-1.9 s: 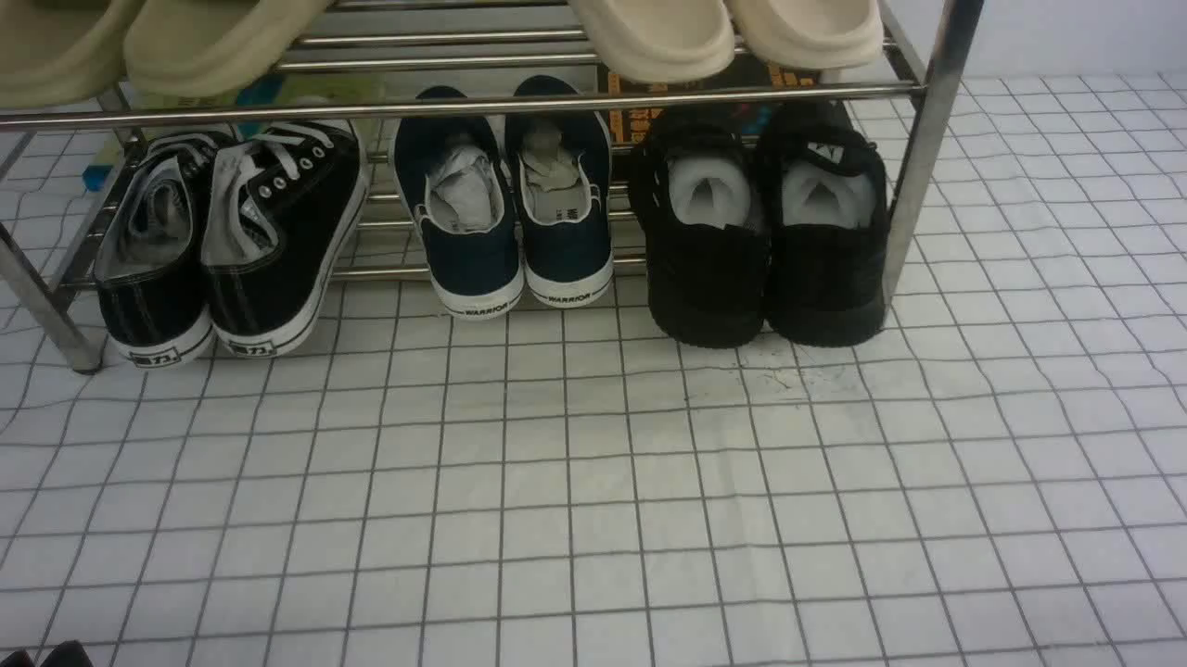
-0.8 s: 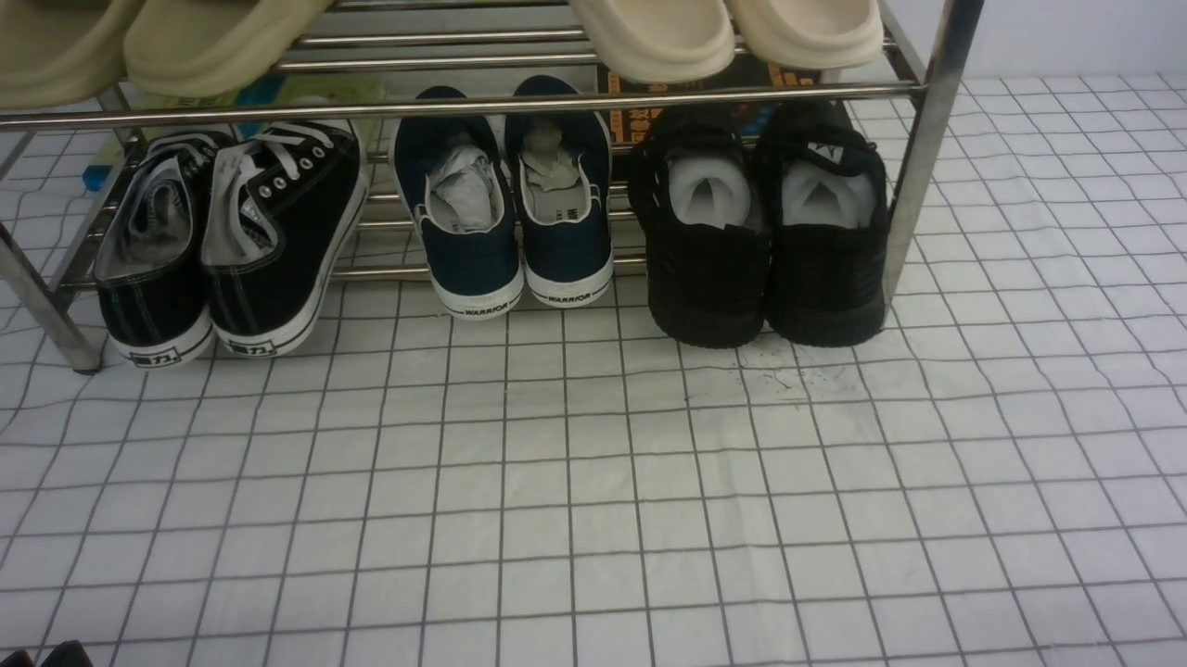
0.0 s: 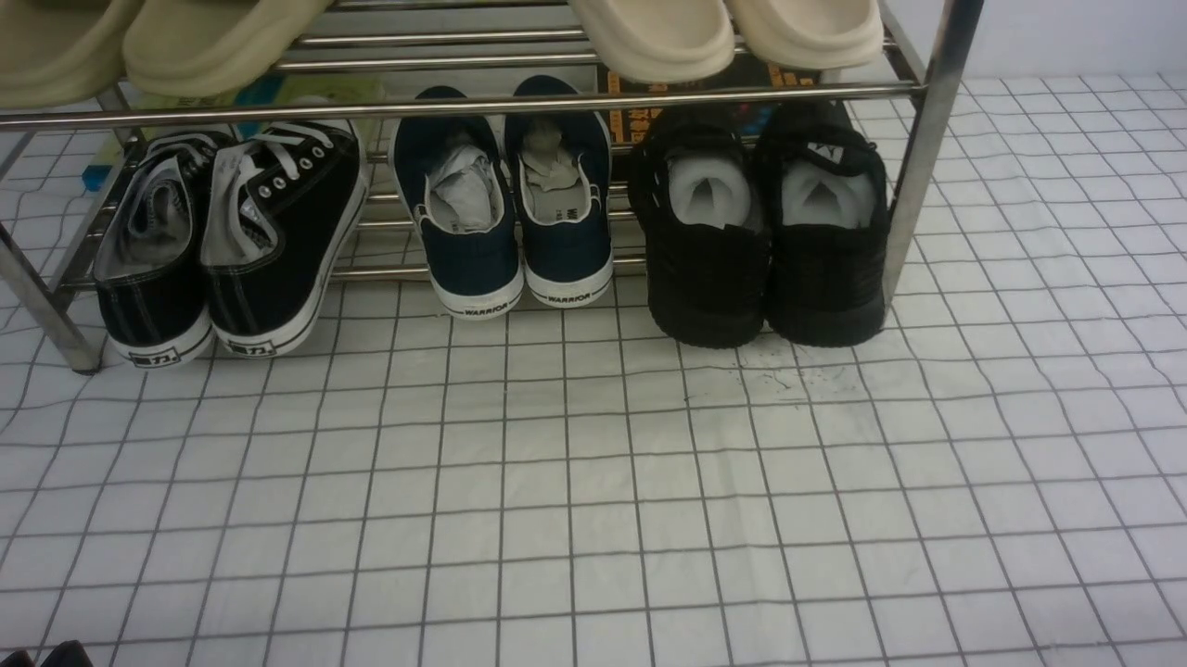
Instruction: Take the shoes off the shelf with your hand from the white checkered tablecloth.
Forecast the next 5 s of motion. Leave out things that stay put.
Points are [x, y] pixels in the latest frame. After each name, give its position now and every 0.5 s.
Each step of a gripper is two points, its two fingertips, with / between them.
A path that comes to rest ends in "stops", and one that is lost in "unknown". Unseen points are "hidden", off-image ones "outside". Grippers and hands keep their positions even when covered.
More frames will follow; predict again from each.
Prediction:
black knit sneaker: [701, 226] [701, 226] [701, 226] [701, 226] [701, 226] [701, 226] [701, 226] [703, 230] [749, 233] [801, 265] [723, 491]
robot's right gripper: outside outside outside [1146, 474]/[1149, 474] [792, 380]/[795, 380] [692, 227]/[720, 218] [657, 242]/[707, 215] [679, 249]/[681, 248] [739, 182]/[741, 181] [794, 199]/[797, 198] [701, 457]/[703, 454]

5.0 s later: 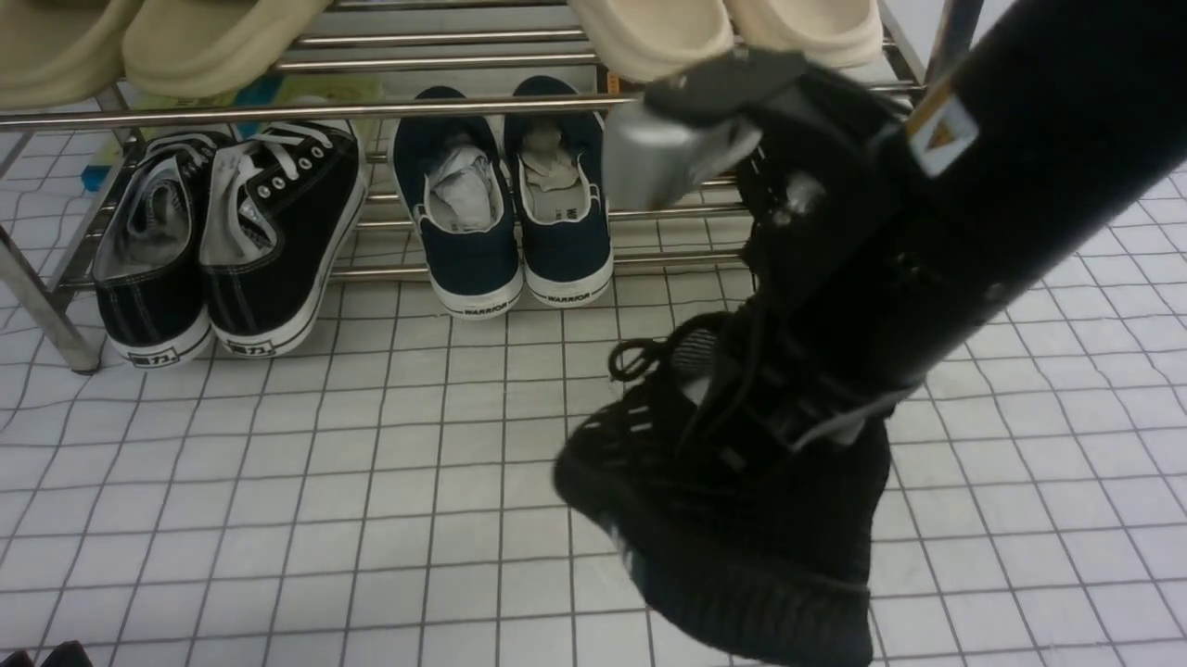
black knit sneaker: [723, 491] [727, 411] [697, 396] [674, 460] [670, 472] stops
black knit sneaker with tongue logo: [822, 230] [822, 230] [822, 230] [822, 230] [822, 230] [822, 230] [829, 252] [873, 342] [869, 402] [862, 452] [814, 461]
robot's right gripper: [701, 457]/[703, 454] [696, 393]/[699, 391] [670, 393]/[673, 390] [615, 450]/[655, 416] [764, 264]/[766, 263] [770, 252]/[820, 227] [813, 309]/[815, 308] [880, 399]/[883, 398] [839, 464]/[843, 464] [841, 515]/[846, 515] [750, 498]/[765, 498]

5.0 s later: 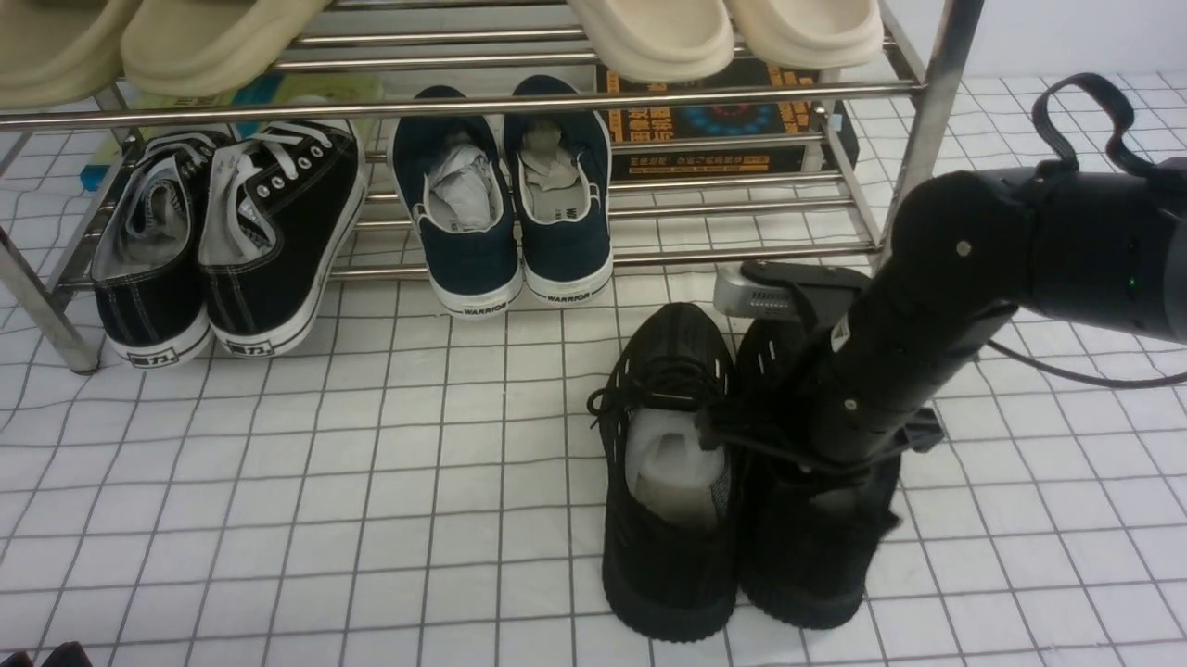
robot's right gripper: [750, 498]/[765, 498] [779, 500]/[819, 486] [976, 430]/[976, 430] [1185, 518]/[1185, 517] [1183, 497]/[1185, 496] [1184, 497]/[1185, 495] outside outside outside stops

